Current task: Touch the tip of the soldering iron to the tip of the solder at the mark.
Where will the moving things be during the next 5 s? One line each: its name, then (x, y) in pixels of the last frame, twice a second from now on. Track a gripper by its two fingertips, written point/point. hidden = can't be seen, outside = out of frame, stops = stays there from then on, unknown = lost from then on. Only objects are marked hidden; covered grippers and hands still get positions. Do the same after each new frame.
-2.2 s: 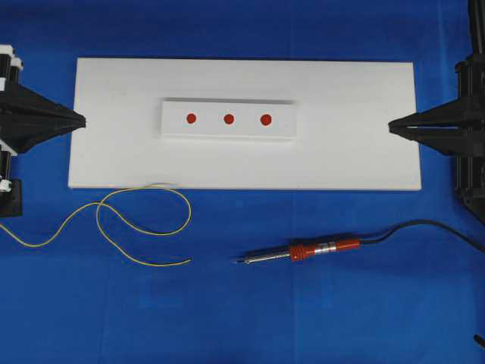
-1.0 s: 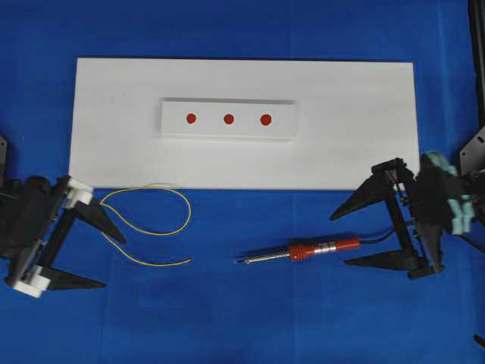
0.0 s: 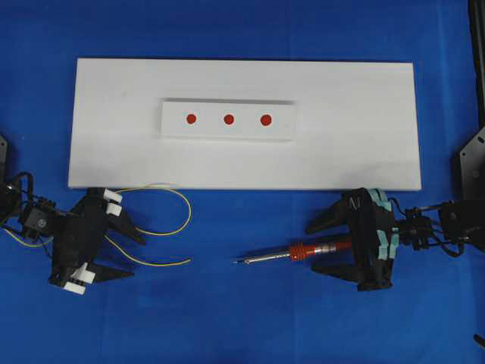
yellow solder wire: (115, 226) (114, 224) (114, 224) (113, 219) (113, 202) (112, 179) (110, 172) (106, 175) stops
red-handled soldering iron: (302, 252) (302, 244) (302, 251) (304, 238) (305, 192) (305, 130) (305, 116) (305, 116) (305, 117) (304, 119) (288, 120)
robot's left gripper: (144, 245)/(130, 279) (139, 256)/(137, 261) (142, 259)/(140, 263) (131, 258)/(129, 263) (155, 193)/(155, 199) (173, 125)/(174, 129) (173, 123)/(174, 128) (156, 138)/(157, 143) (157, 146)/(158, 150) (155, 142)/(156, 146) (155, 142)/(156, 146)
robot's right gripper: (317, 273)/(312, 231) (314, 251)/(313, 244) (313, 255)/(312, 248) (322, 258)/(321, 251) (314, 198)/(315, 192) (312, 126)/(314, 120) (313, 125)/(315, 119) (313, 125)/(315, 119) (313, 124)/(315, 119) (312, 129)/(314, 123) (301, 127)/(302, 121)

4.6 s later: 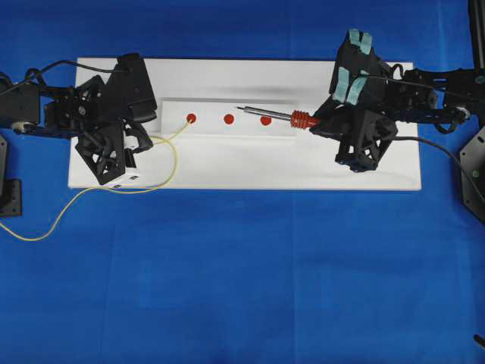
yellow solder wire: (105, 175) (105, 175) (105, 175) (105, 175) (105, 175) (105, 175) (105, 175) (105, 175) (105, 175) (99, 174) (95, 172)
red-handled soldering iron: (304, 120) (285, 120) (267, 121) (255, 122) (255, 123) (255, 124) (255, 124) (255, 124) (255, 124) (255, 124) (263, 121)
robot's left gripper: (155, 141)/(156, 145) (155, 141)/(156, 146) (155, 141)/(156, 145) (155, 141)/(156, 145) (156, 141)/(157, 146) (156, 141)/(157, 146) (156, 141)/(157, 146) (156, 141)/(157, 146) (156, 142)/(157, 146) (145, 137)/(146, 141) (129, 134)/(130, 139)
robot's right gripper: (312, 128)/(314, 123) (296, 127)/(297, 121) (263, 127)/(264, 121) stops

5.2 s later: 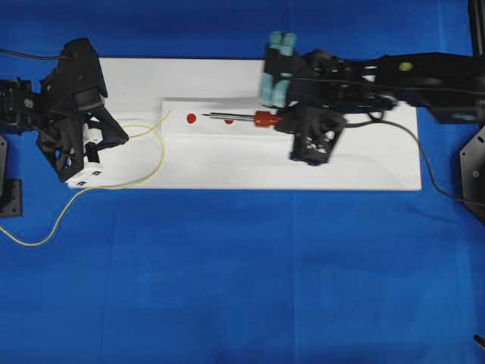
yellow solder wire: (94, 172) (94, 172) (101, 173) (107, 174) stops
red-handled soldering iron: (268, 119) (291, 119) (298, 117) (298, 117) (299, 117) (299, 118) (299, 125) (296, 125) stops
robot's left gripper: (129, 135)/(130, 139) (129, 135)/(130, 139) (157, 138)/(158, 142) (194, 143)/(195, 147) stops
robot's right gripper: (276, 126)/(277, 121) (310, 127)/(311, 122) (307, 126)/(309, 120) (307, 125)/(309, 120) (307, 125)/(309, 119) (308, 125)/(310, 119) (308, 133)/(309, 127) (304, 132)/(306, 127) stops

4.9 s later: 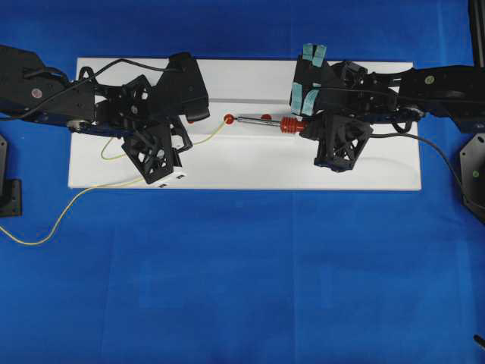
yellow solder wire: (110, 174) (110, 174) (110, 174) (110, 174) (107, 173) (103, 171) (103, 171) (103, 171) (115, 171) (129, 174) (130, 174)
red-handled soldering iron: (293, 125) (293, 125) (293, 125) (293, 125) (293, 125) (297, 124) (317, 121) (336, 121) stops
robot's left gripper: (195, 141)/(197, 146) (195, 141)/(197, 146) (195, 141)/(197, 146) (195, 142)/(196, 146) (184, 135)/(185, 139) (166, 132)/(167, 136) (165, 132)/(166, 136) (167, 132)/(168, 137) (210, 138)/(212, 143) (232, 145)/(233, 150) (232, 147)/(234, 151)
robot's right gripper: (301, 133)/(303, 128) (301, 133)/(303, 128) (301, 133)/(303, 128) (301, 133)/(303, 128) (301, 133)/(303, 128) (301, 133)/(303, 127) (335, 129)/(337, 123) (345, 129)/(347, 123) stops

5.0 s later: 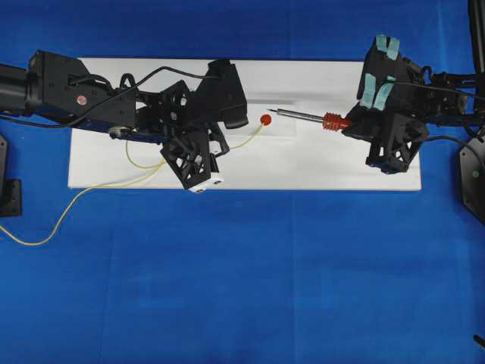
yellow solder wire: (130, 174) (130, 173) (130, 173) (130, 173) (130, 173) (130, 173) (130, 173) (130, 173) (130, 173) (116, 171) (107, 168)
robot's left gripper: (232, 147)/(234, 151) (233, 144)/(234, 148) (232, 144)/(233, 149) (232, 144)/(234, 148) (233, 143)/(234, 148) (234, 143)/(235, 147) (233, 143)/(234, 147) (233, 143)/(234, 147) (233, 143)/(234, 147) (212, 133)/(213, 138) (176, 128)/(177, 133)

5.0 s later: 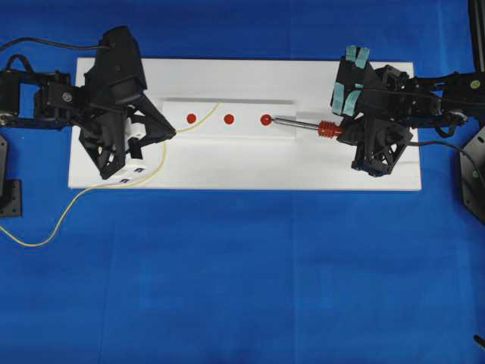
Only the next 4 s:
yellow solder wire: (107, 168) (104, 168) (103, 176) (106, 198) (111, 223) (111, 230) stops
red-handled soldering iron: (331, 130) (348, 126) (352, 141) (337, 188) (319, 240) (304, 258) stops
robot's left gripper: (176, 128)/(177, 133) (160, 128)/(161, 133) (153, 138)/(154, 143) (140, 239)/(139, 244) (150, 260)/(149, 265) (154, 268)/(152, 273) (157, 248)/(145, 293) (143, 193)/(128, 243) (90, 122)/(84, 173)
robot's right gripper: (339, 138)/(341, 132) (363, 133)/(365, 127) (363, 136)/(365, 131) (351, 207)/(350, 201) (329, 251)/(328, 245) (317, 267)/(317, 261) (320, 290)/(312, 243) (345, 230)/(336, 178) (395, 165)/(395, 111)

